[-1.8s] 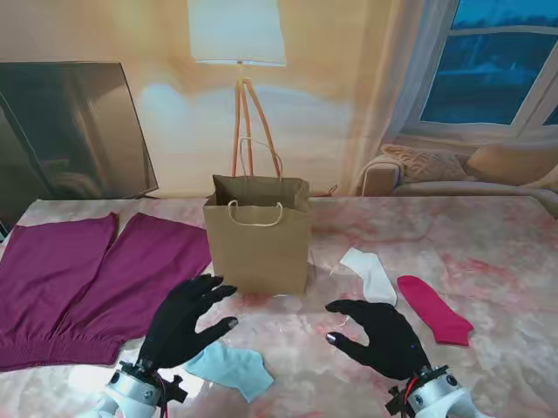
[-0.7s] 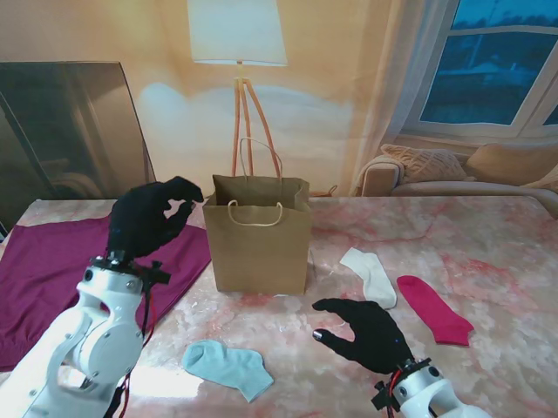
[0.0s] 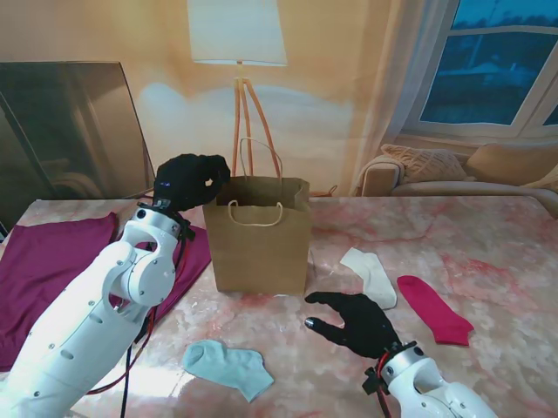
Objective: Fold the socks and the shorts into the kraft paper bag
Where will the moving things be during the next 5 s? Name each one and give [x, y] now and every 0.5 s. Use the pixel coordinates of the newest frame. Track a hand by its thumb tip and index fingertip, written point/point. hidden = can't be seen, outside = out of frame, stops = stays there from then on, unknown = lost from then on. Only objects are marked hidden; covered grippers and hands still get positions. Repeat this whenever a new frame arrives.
left hand: [221, 182]/[228, 179] [239, 197]/[246, 190] [246, 212]/[252, 199] [246, 214]/[246, 184] [236, 197]/[231, 163] [219, 210]/[211, 178] [207, 248]/[199, 217] [214, 291]/[208, 260] [217, 313]/[212, 282] [220, 315]/[216, 285] [220, 315]/[216, 284]
right hand: [307, 322]/[306, 299] [310, 321]/[310, 300] [310, 323]/[309, 301] [310, 323]/[309, 301] [314, 320]/[313, 298] [320, 315]/[319, 293] [328, 310]/[327, 287] [332, 309]/[332, 287] [349, 306]/[350, 287] [405, 329]/[401, 305] [434, 337]/[429, 312]

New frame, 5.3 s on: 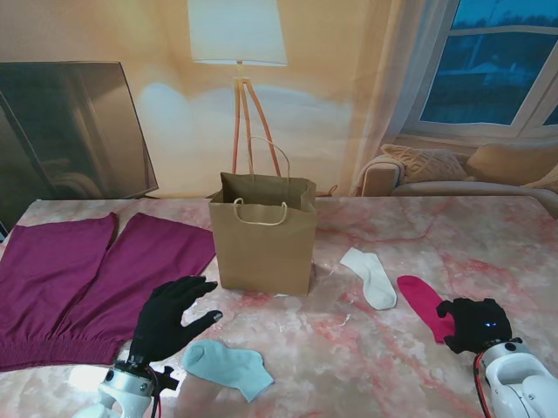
pink sock: [434, 310] [434, 310] [433, 314] [436, 324] [439, 330] [434, 329] [427, 325] stops
right hand: [446, 340]/[440, 313] [451, 350]/[443, 324] [449, 338]/[446, 329] [453, 343]/[449, 335] [459, 347]/[455, 338] [445, 333]/[441, 324] [424, 314]/[420, 305] [422, 307]/[420, 295] [425, 303]/[424, 285] [419, 319]/[416, 289] [422, 326]/[417, 299]

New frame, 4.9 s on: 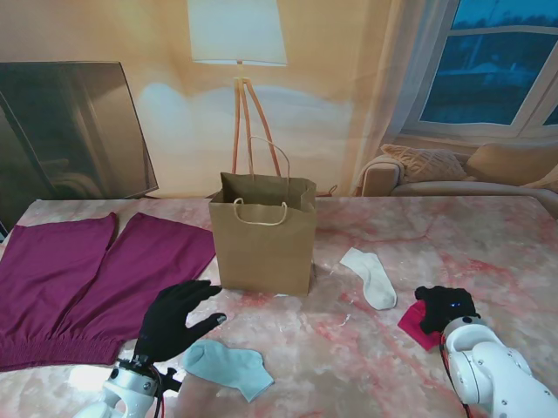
pink sock: [424, 324] [425, 332] [405, 318] [362, 298] [345, 243] [327, 187] [307, 171] [286, 168] [282, 181] [283, 189] [279, 192]
left hand: [225, 318]/[221, 288] [224, 318]/[220, 290] [225, 319]/[220, 289] [229, 322]/[222, 285] [230, 319]/[224, 284] [232, 317]/[226, 282] stops
right hand: [422, 326]/[418, 296] [423, 329]/[415, 311] [404, 316]/[397, 300] [364, 297]/[359, 281] [348, 240]/[343, 223] [332, 183]/[328, 165] [312, 165]/[308, 148] [289, 162]/[285, 145] [282, 178]/[278, 159] [281, 179]/[283, 156] [274, 181]/[283, 160]

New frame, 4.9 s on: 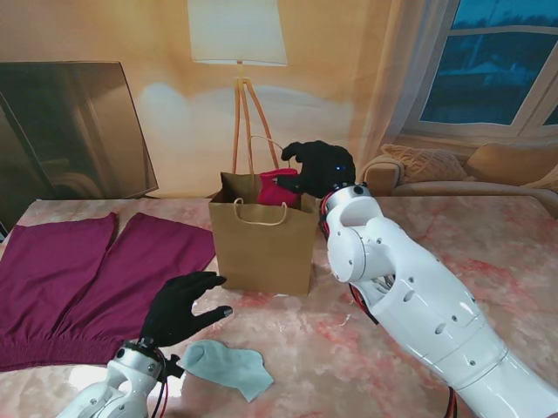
pink sock: [279, 189] [277, 207] hidden hidden hidden hidden hidden hidden hidden hidden hidden
white sock: hidden hidden [371, 277] [371, 277] [371, 277] [371, 277] [371, 276] [370, 276] [372, 280] [380, 298] [385, 309]
right hand: [275, 179]/[283, 158] [273, 189]/[283, 172] [286, 184]/[296, 161] [334, 203]/[337, 190] [353, 258]/[361, 253] [359, 299]/[367, 292] [359, 307]/[366, 298] [358, 309]/[363, 298] [359, 309]/[364, 301] [359, 309]/[364, 304] [363, 305]/[363, 297]

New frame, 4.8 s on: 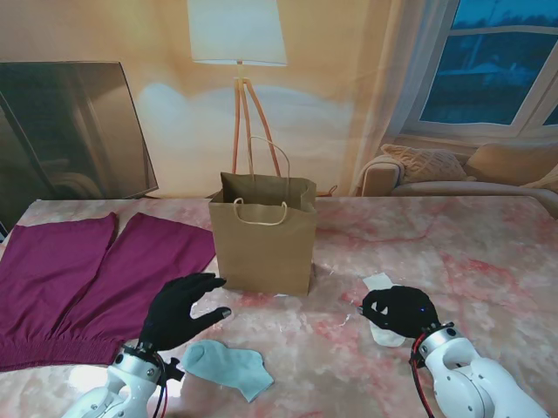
white sock: [385, 309] [385, 309] [385, 309] [385, 309] [385, 310] [386, 311] [380, 300] [372, 295] [371, 305] [372, 315] [372, 317]
right hand: [359, 309]/[364, 305] [369, 299]/[362, 284] [371, 292]/[361, 268] [371, 291]/[361, 263] [372, 290]/[365, 270] [376, 288]/[370, 277] [376, 275]/[370, 266] [373, 274]/[366, 268] [367, 301]/[360, 295] [360, 325]/[362, 315] [365, 317]/[361, 296]

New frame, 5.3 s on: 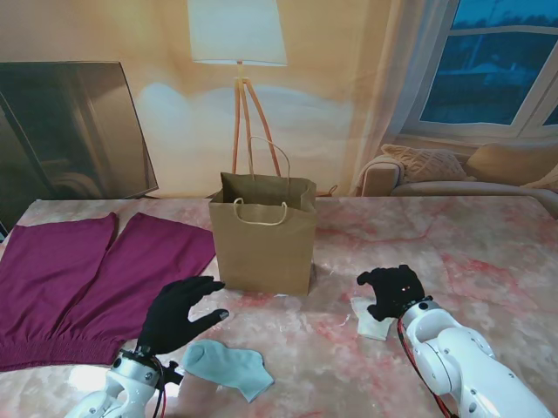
white sock: [372, 317] [374, 319] [368, 298] [359, 270] [337, 215] [313, 183] [291, 168] [283, 176] [283, 188] [284, 195] [282, 197]
right hand: [370, 309]/[359, 281] [373, 318]/[363, 291] [367, 295]/[359, 274] [359, 266]/[355, 250] [341, 212]/[338, 195] [318, 180]/[317, 163] [297, 166]/[296, 148] [289, 173]/[287, 156] [285, 185]/[283, 168] [284, 194]/[280, 177] [283, 197]/[284, 179]

